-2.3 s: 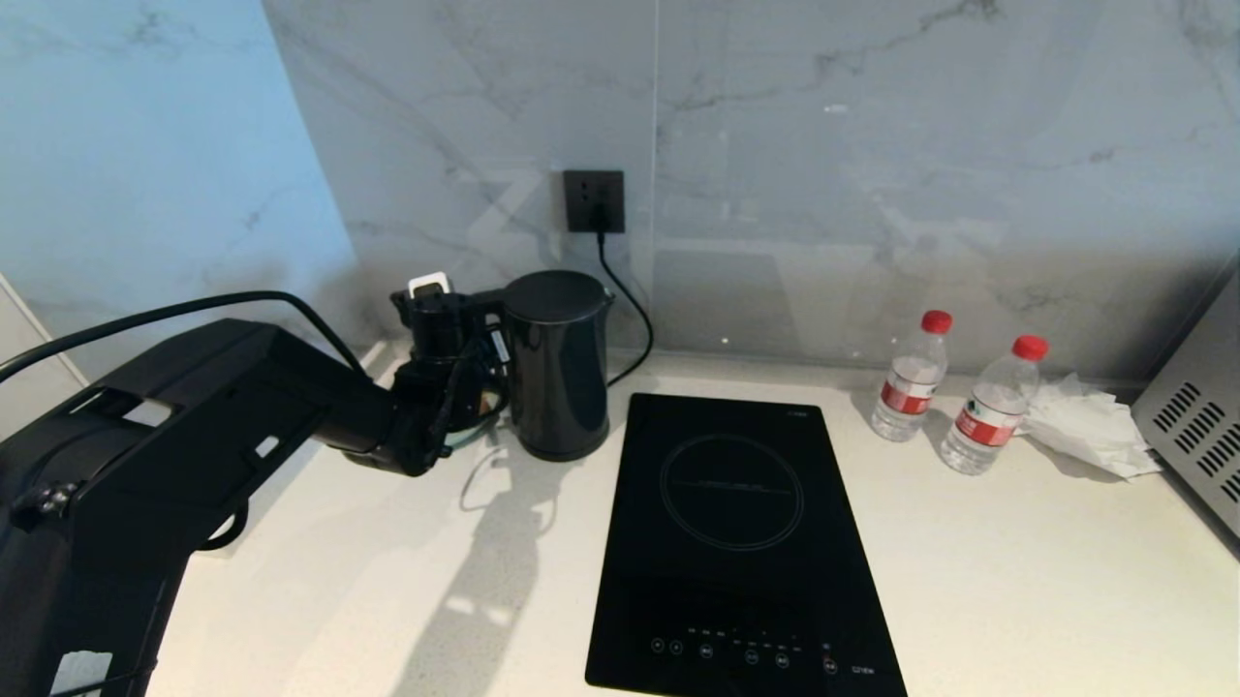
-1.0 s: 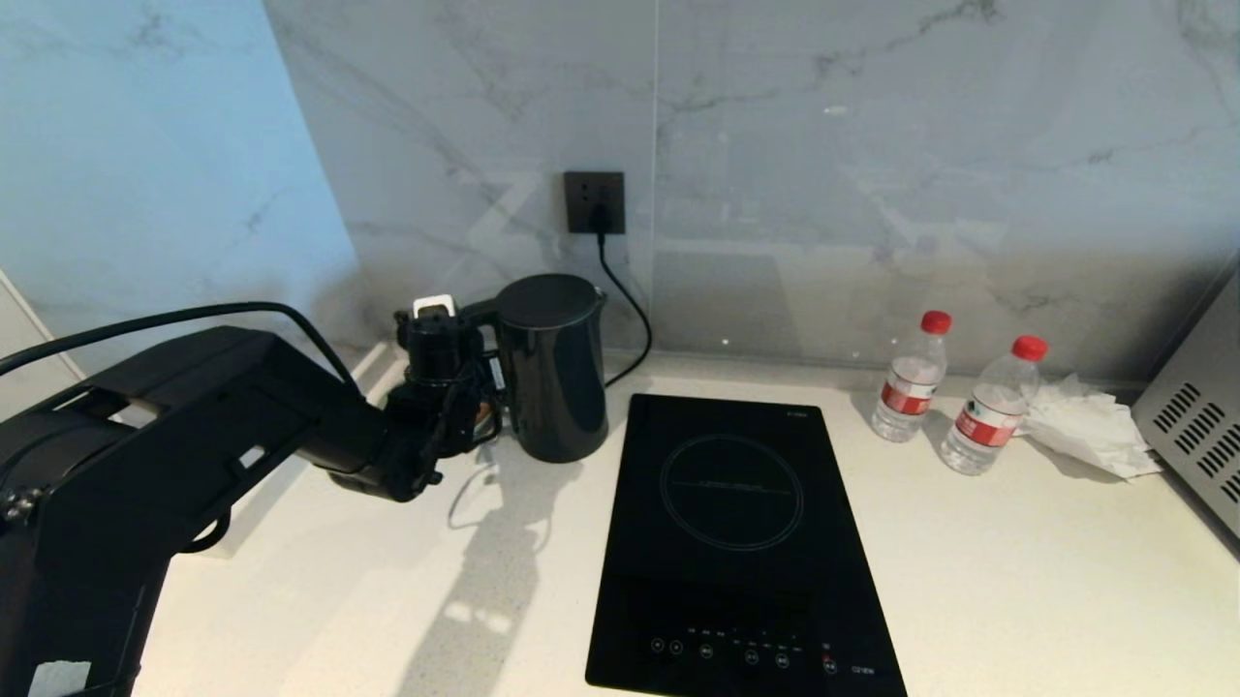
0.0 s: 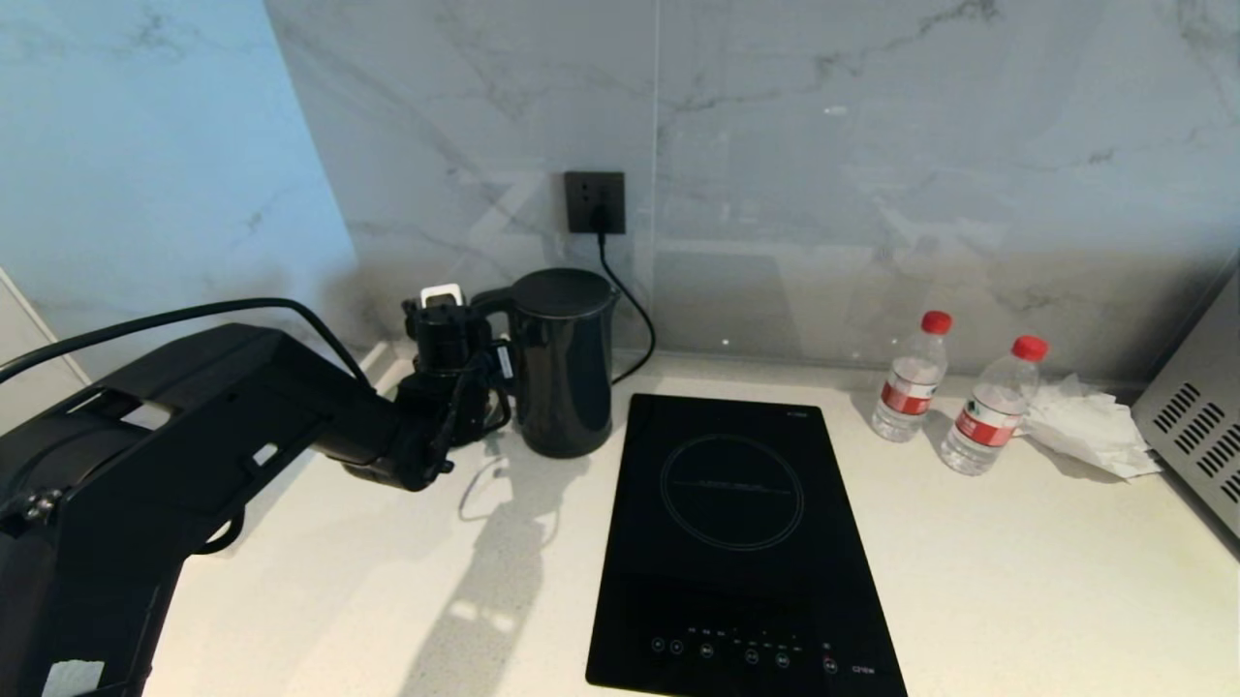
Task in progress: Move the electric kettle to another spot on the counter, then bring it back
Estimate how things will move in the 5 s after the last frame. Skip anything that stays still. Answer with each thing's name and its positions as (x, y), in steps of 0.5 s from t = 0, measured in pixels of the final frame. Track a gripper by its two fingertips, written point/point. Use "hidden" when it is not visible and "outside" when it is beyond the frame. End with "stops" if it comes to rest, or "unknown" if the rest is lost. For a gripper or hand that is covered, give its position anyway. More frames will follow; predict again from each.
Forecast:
robot's left gripper: (451, 342)/(516, 329) (436, 357)/(507, 342) (424, 356)/(502, 339) (425, 388)/(505, 379) (446, 384)/(516, 384) (481, 399)/(485, 399) (480, 380)/(482, 381) (459, 379)/(461, 379) (483, 402)/(485, 403) (475, 411)/(477, 412) (478, 397)/(480, 397)

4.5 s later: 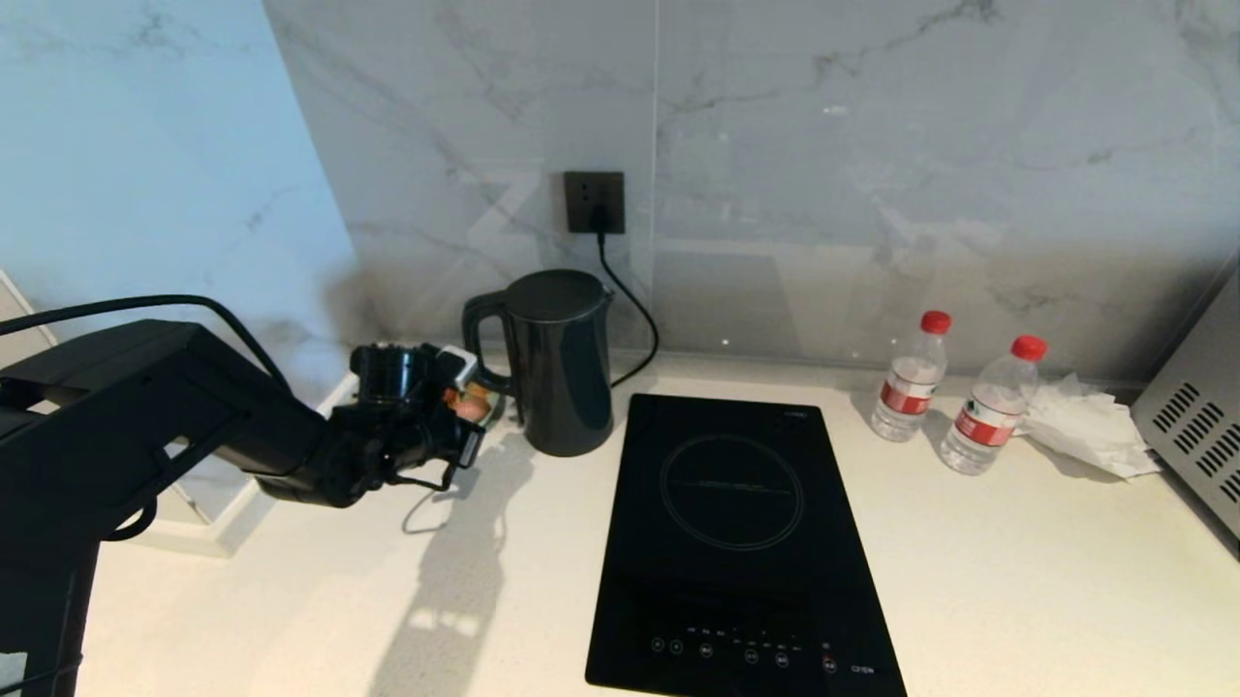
robot's left gripper: (475, 411)/(477, 412) (477, 397)/(479, 398) (472, 392)/(474, 392) (501, 401)/(505, 402) (470, 382)/(514, 393) (451, 366)/(512, 378) (448, 369)/(515, 381) (441, 361)/(511, 370) (434, 360)/(505, 368) (441, 367)/(512, 377) (444, 371)/(515, 380)

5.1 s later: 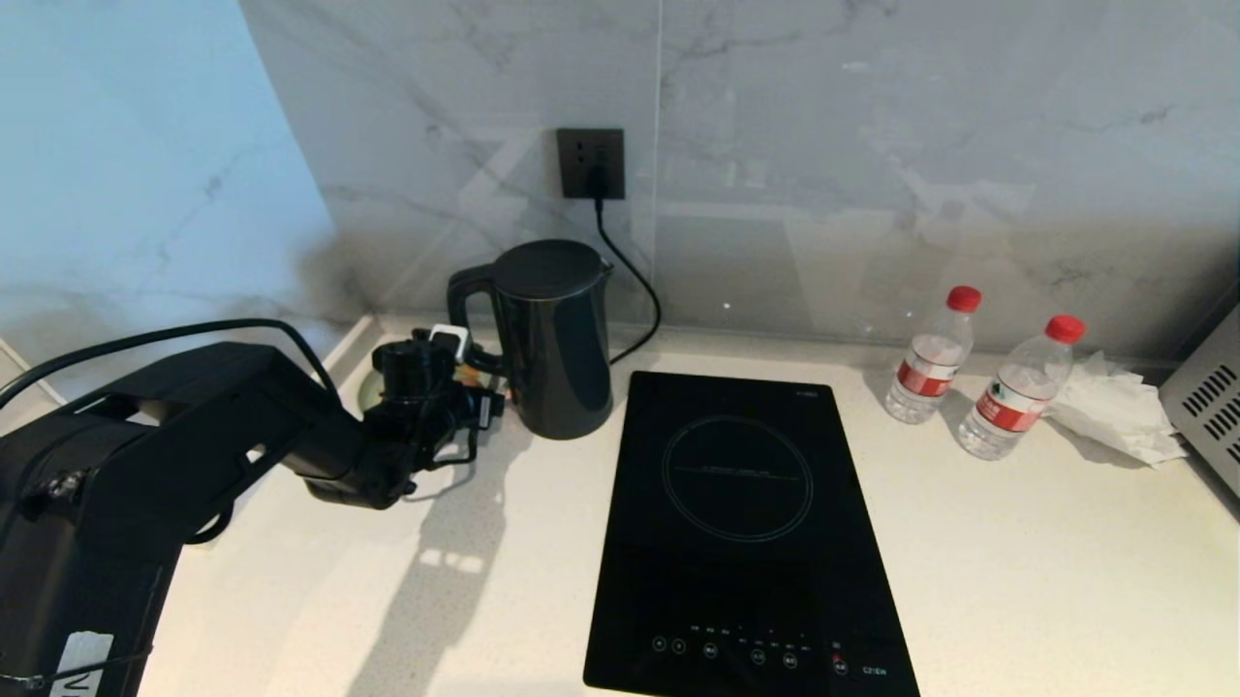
robot's left gripper: (445, 371)/(515, 381) (431, 366)/(502, 373) (426, 371)/(497, 381) (428, 368)/(497, 387) (441, 378)/(509, 398) (449, 375)/(517, 394) (445, 370)/(514, 387) (429, 384)/(497, 402) (408, 384)/(476, 401) (428, 377)/(497, 396) (411, 360)/(445, 368)

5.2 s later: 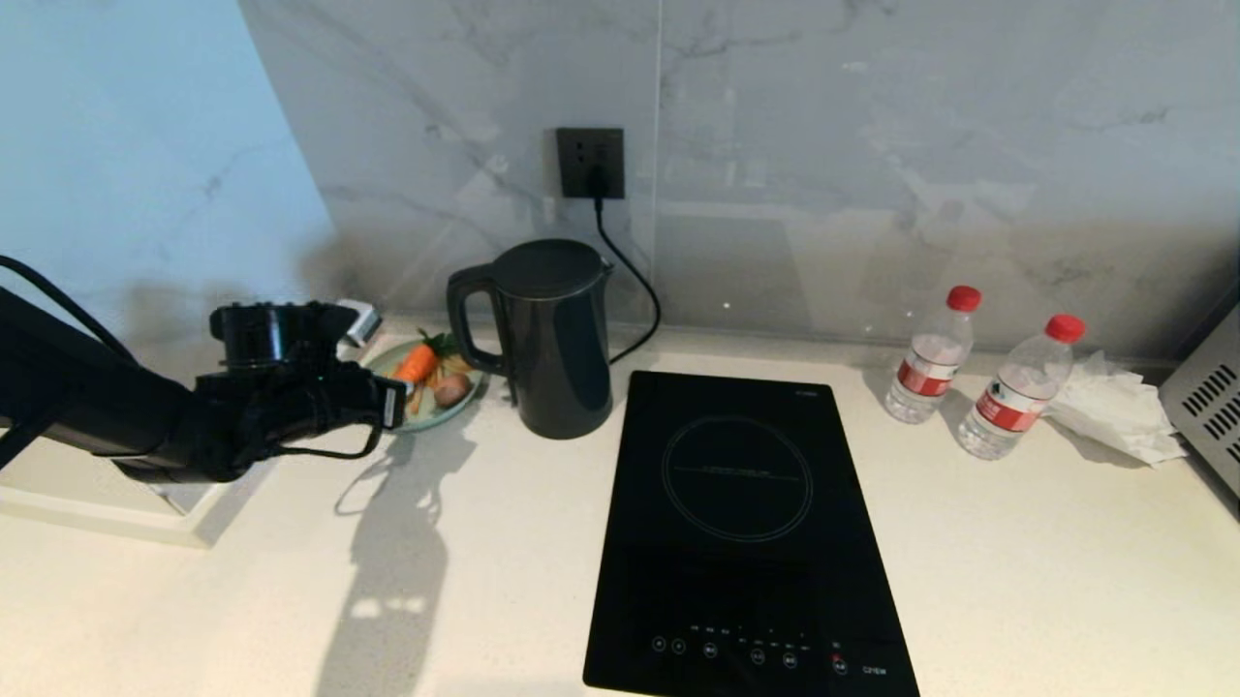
robot's left gripper: (414, 373)/(417, 374) (441, 376)/(443, 376) (439, 341)/(451, 339) (414, 325)/(461, 315) (426, 318)/(489, 306) (433, 324)/(501, 314) (419, 322)/(492, 309) (428, 319)/(504, 303) (439, 324)/(514, 308) (418, 326)/(493, 308) (420, 320)/(494, 302)

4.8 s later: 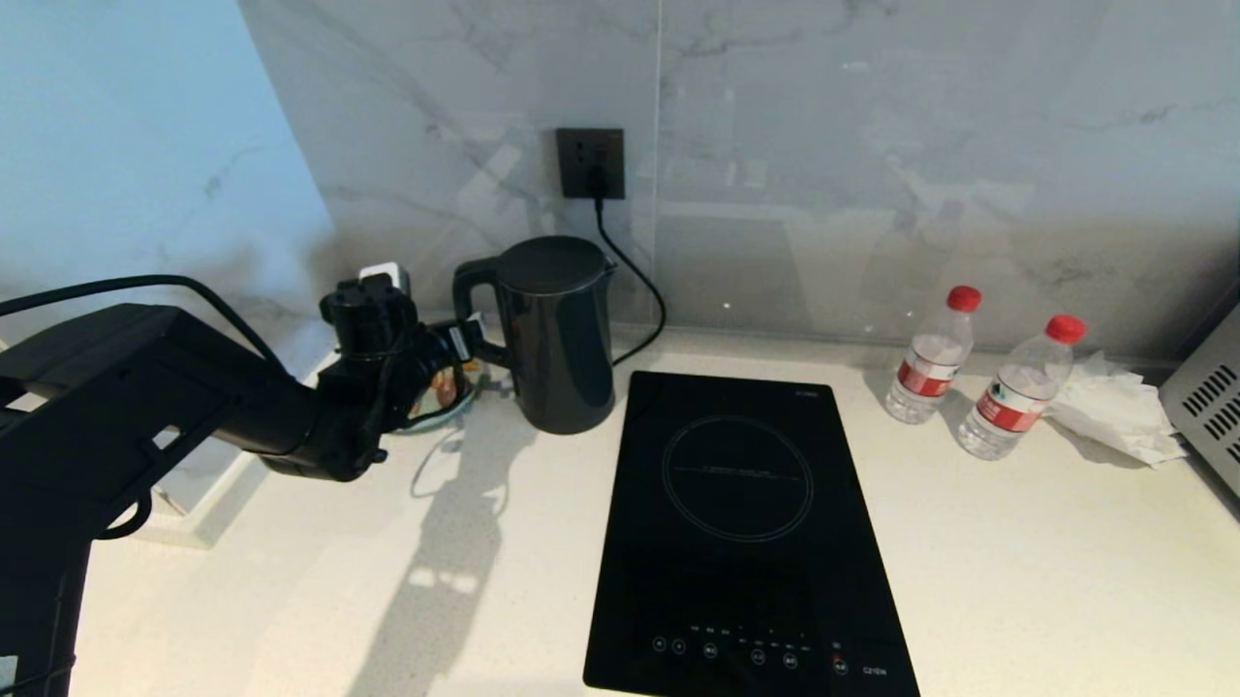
black electric kettle: (554, 333) (555, 333) (562, 329) (562, 329) (562, 329) (562, 329) (562, 329) (557, 326) (549, 320) (546, 304) (540, 293)
robot's left gripper: (413, 324)/(487, 306) (436, 308)/(509, 290) (444, 309)/(516, 292) (443, 312)/(516, 295) (439, 306)/(512, 291) (435, 288)/(507, 271) (432, 285)/(504, 267) (448, 281)/(490, 272) (458, 276)/(476, 271) (453, 256)/(472, 251) (447, 249)/(466, 244)

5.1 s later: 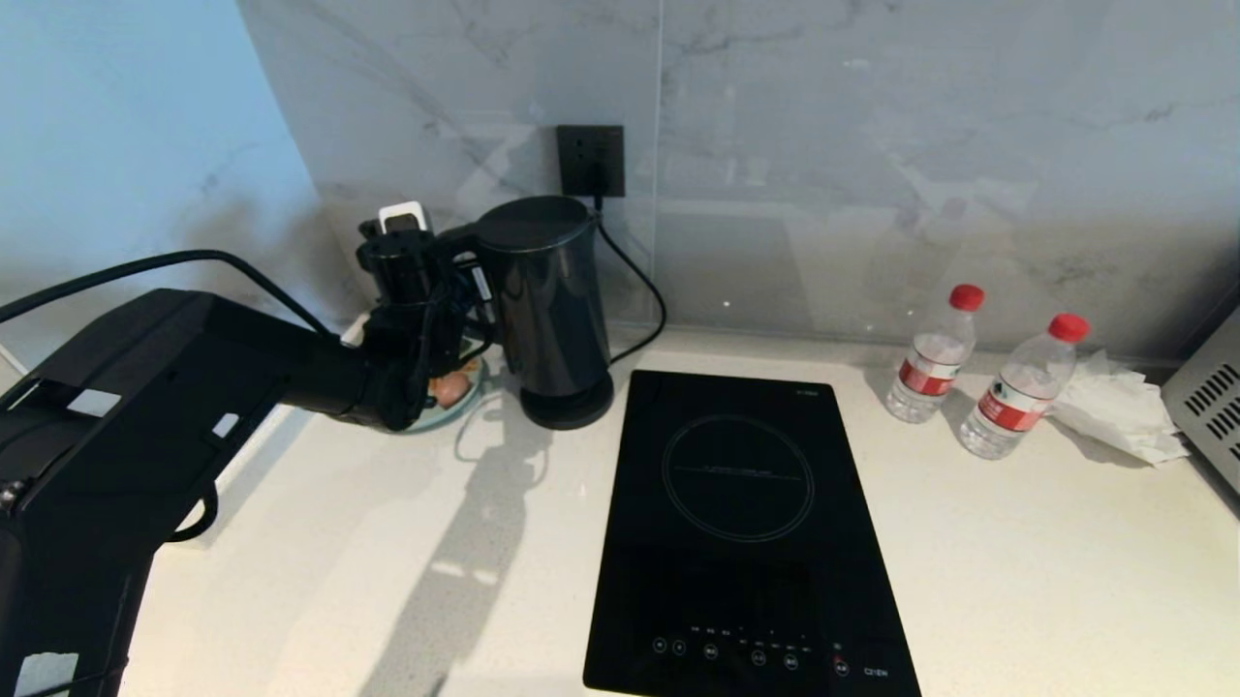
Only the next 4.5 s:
black electric kettle: (539, 292) (488, 307) (441, 316) (402, 322) (369, 345) (341, 370) (333, 397) (318, 413) (314, 421) (310, 428)
robot's left gripper: (445, 250)/(465, 244) (392, 261)/(413, 255) (332, 266)/(355, 259) (289, 277)/(312, 270) (250, 302)/(275, 295) (216, 325)/(242, 317) (205, 350)/(232, 342) (191, 363)/(218, 356) (199, 390)/(224, 384) (189, 397)/(214, 390)

